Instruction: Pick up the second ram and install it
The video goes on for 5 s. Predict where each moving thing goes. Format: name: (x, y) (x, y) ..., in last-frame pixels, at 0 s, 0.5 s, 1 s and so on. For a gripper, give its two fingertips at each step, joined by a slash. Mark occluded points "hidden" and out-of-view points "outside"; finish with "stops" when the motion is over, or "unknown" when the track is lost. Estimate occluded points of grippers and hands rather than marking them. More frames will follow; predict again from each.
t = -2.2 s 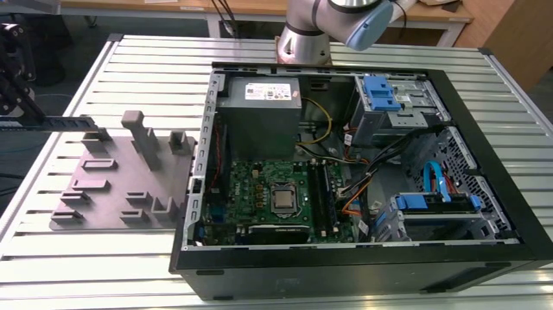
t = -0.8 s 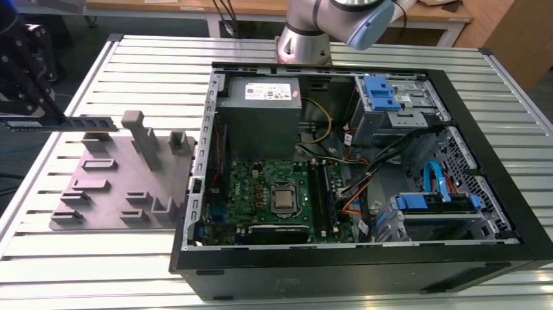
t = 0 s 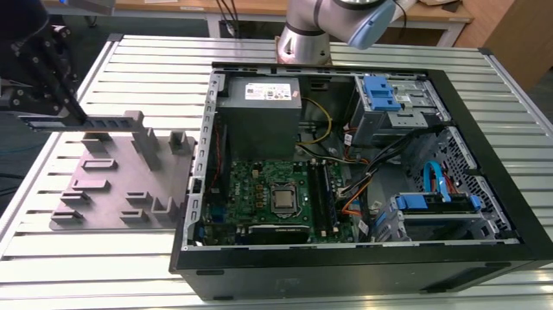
blue RAM stick: (81, 124) (92, 124) (103, 124) (112, 124) (124, 124) (135, 124) (146, 124) (155, 124) (165, 125) (175, 125) (185, 125)
gripper: (79, 123)/(79, 123) (91, 123)/(90, 124) (101, 123)/(101, 124) (111, 124)/(111, 124) (121, 124)/(121, 124) (134, 124)/(134, 124) (144, 124)/(144, 124) (154, 124)/(153, 124) (163, 124)/(163, 124) (173, 124)/(173, 125) (183, 124)/(183, 125)

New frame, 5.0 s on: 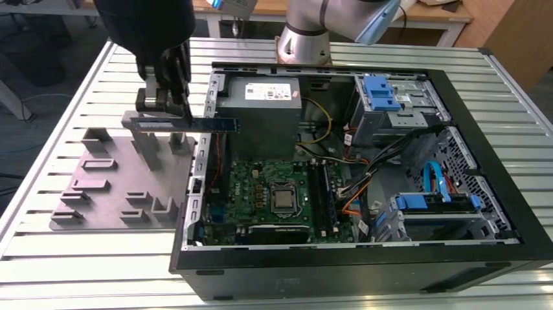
blue RAM stick: (185, 125) (194, 125) (202, 125) (211, 125) (222, 125) (231, 125) (238, 125) (246, 125) (255, 126) (264, 128) (273, 129)
gripper: (183, 124)/(183, 125) (192, 124)/(192, 125) (201, 124)/(201, 125) (212, 125)/(212, 125) (221, 125)/(221, 125) (230, 125)/(230, 125) (238, 125)/(238, 125) (246, 125)/(246, 125) (256, 125)/(256, 125) (265, 125)/(265, 126) (277, 126)/(277, 127)

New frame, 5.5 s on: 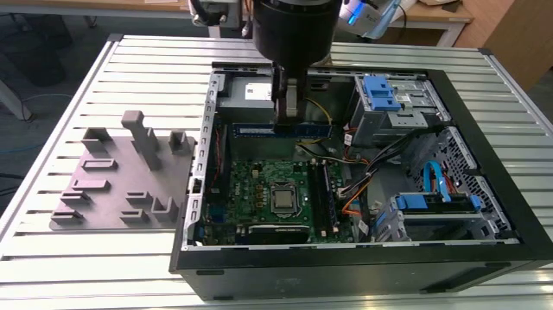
blue RAM stick: (283, 131) (283, 136) (283, 140) (283, 144) (283, 148) (283, 151) (283, 156) (284, 160) (285, 163) (292, 167) (297, 171)
gripper: (282, 131)/(282, 131) (283, 135)/(283, 136) (282, 140)/(282, 140) (282, 144)/(282, 144) (282, 148)/(282, 148) (281, 152)/(281, 152) (282, 155)/(282, 156) (282, 159)/(282, 159) (284, 162)/(284, 163) (291, 166)/(291, 166) (294, 169)/(294, 170)

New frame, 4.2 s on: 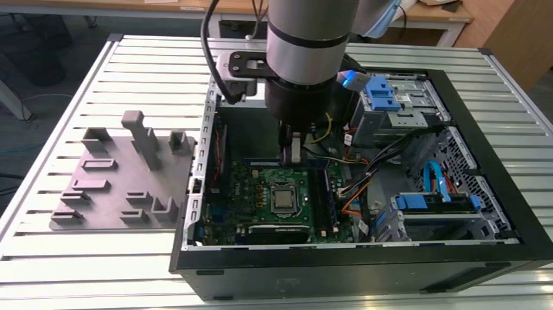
blue RAM stick: (288, 164) (295, 168) (298, 173) (298, 177) stops
gripper: (287, 164)/(287, 164) (293, 167)/(293, 167) (294, 172)/(294, 172) (294, 177)/(294, 177) stops

